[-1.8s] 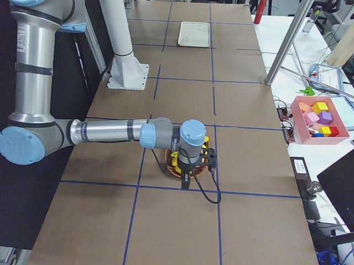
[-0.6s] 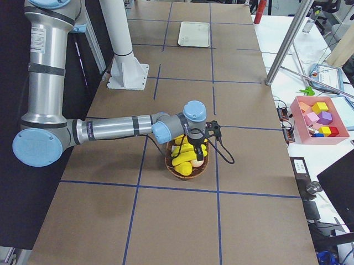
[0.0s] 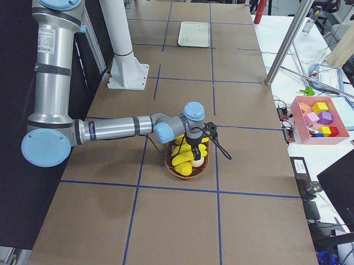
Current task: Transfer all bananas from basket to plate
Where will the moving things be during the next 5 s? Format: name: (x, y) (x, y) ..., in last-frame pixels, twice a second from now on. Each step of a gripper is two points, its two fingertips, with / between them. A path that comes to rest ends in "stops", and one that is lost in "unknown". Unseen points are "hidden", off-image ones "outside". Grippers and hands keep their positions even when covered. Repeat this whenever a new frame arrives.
yellow banana: (189, 157) (189, 157) (189, 157) (189, 157) (189, 158) (190, 159) (194, 147) (201, 126) (208, 105) (209, 90) (208, 75)
robot's left gripper: outside outside outside outside outside outside outside outside outside outside (212, 2)/(211, 3)
robot's right gripper: (192, 145)/(196, 159) (191, 147)/(197, 160) (191, 150)/(197, 164) (190, 152)/(196, 165) (189, 154)/(194, 166) (189, 157)/(192, 165) (195, 158)/(198, 165) (206, 132)/(210, 138) (208, 102)/(213, 107) (207, 86)/(212, 91) (209, 73)/(211, 79)

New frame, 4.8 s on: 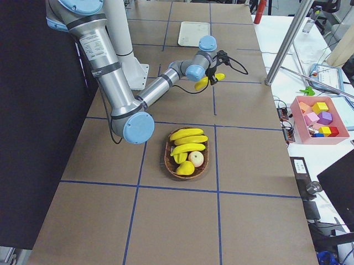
yellow banana: (209, 81) (206, 65) (203, 50) (199, 39) (196, 33) (195, 32) (194, 31) (194, 31) (194, 31) (194, 31) hidden
robot's left gripper: outside (213, 8)/(213, 9) (215, 14)/(215, 14) (212, 21)/(213, 19) (206, 28)/(208, 27) (202, 33)/(204, 31) (201, 34)/(203, 32) stops
robot's right gripper: (209, 78)/(212, 84) (206, 63)/(208, 69) (201, 48)/(203, 54) (198, 36)/(199, 42) (195, 30)/(196, 36) (195, 28)/(196, 34) (195, 28)/(196, 34) (195, 29)/(196, 35) (195, 29)/(196, 35) (194, 26)/(197, 37) (195, 23)/(198, 36)

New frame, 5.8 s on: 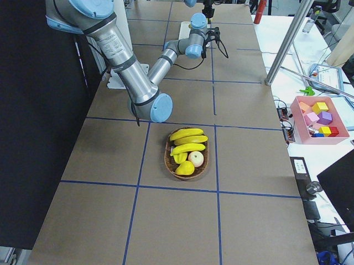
robot's left gripper: (206, 24)/(208, 24) (204, 23)/(206, 24) (200, 22)/(203, 23) (201, 21)/(203, 23) (202, 15)/(208, 17) (207, 9)/(212, 10) stops
robot's right gripper: (204, 44)/(205, 57) (210, 60)/(212, 72) (212, 66)/(214, 78) (212, 66)/(214, 78) (212, 67)/(215, 79) (209, 79)/(213, 92) (197, 106)/(204, 118) (184, 128)/(193, 140) (183, 139)/(190, 151) (181, 140)/(188, 152) (180, 141)/(187, 153)

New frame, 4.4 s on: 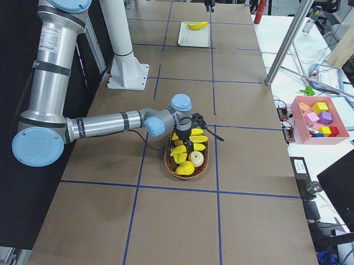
yellow banana: (188, 148) (188, 148) (188, 148) (189, 148) (191, 147) (194, 147) (204, 129) (213, 108) (211, 84) (209, 63) (209, 55)
robot's left gripper: (208, 11)/(212, 12) (208, 11)/(212, 12) (207, 11)/(212, 12) (208, 11)/(212, 12) (208, 11)/(212, 12) (207, 12)/(211, 13) (207, 14)/(211, 15) (209, 15)/(212, 16) (211, 18)/(214, 19) (211, 24)/(216, 23) (209, 29)/(214, 28)
robot's right gripper: (181, 140)/(189, 152) (180, 141)/(187, 152) (179, 144)/(185, 154) (179, 146)/(185, 156) (180, 148)/(184, 155) (185, 149)/(188, 154) (197, 137)/(200, 142) (205, 105)/(207, 110) (203, 79)/(204, 84) (200, 62)/(200, 67) (201, 51)/(201, 56)

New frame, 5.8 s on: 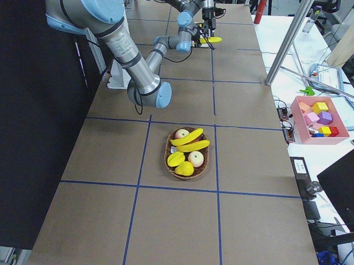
yellow banana: (209, 40) (208, 40) (207, 39) (207, 39) (207, 37) (207, 34) (203, 30) (199, 26) stops
robot's left gripper: (206, 39)/(212, 37) (205, 41)/(210, 40) (206, 42)/(209, 41) (207, 42)/(209, 41) (206, 42)/(209, 41) (208, 36)/(211, 35) (204, 28)/(206, 29) (199, 24)/(201, 25) (200, 24)/(202, 25) (202, 25)/(205, 26) (202, 20)/(207, 22)
robot's right gripper: (200, 40)/(200, 45) (199, 39)/(200, 43) (199, 38)/(200, 44) (198, 33)/(200, 46) (199, 43)/(200, 56) (206, 66)/(206, 79) (213, 80)/(214, 93) (213, 87)/(215, 100) stops

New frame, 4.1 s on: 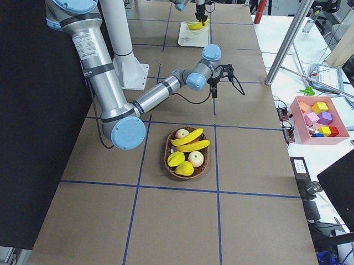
robot's left gripper: (200, 24)/(203, 25) (202, 24)/(206, 26) (202, 18)/(208, 20) (207, 15)/(213, 15) stops
robot's right gripper: (212, 84)/(214, 97) (212, 84)/(214, 97) (212, 86)/(214, 99) (207, 102)/(210, 115) (194, 121)/(198, 134) (186, 119)/(190, 132) (186, 124)/(189, 138) (186, 131)/(188, 143) (182, 136)/(185, 147) (180, 139)/(184, 150) (180, 139)/(184, 149)

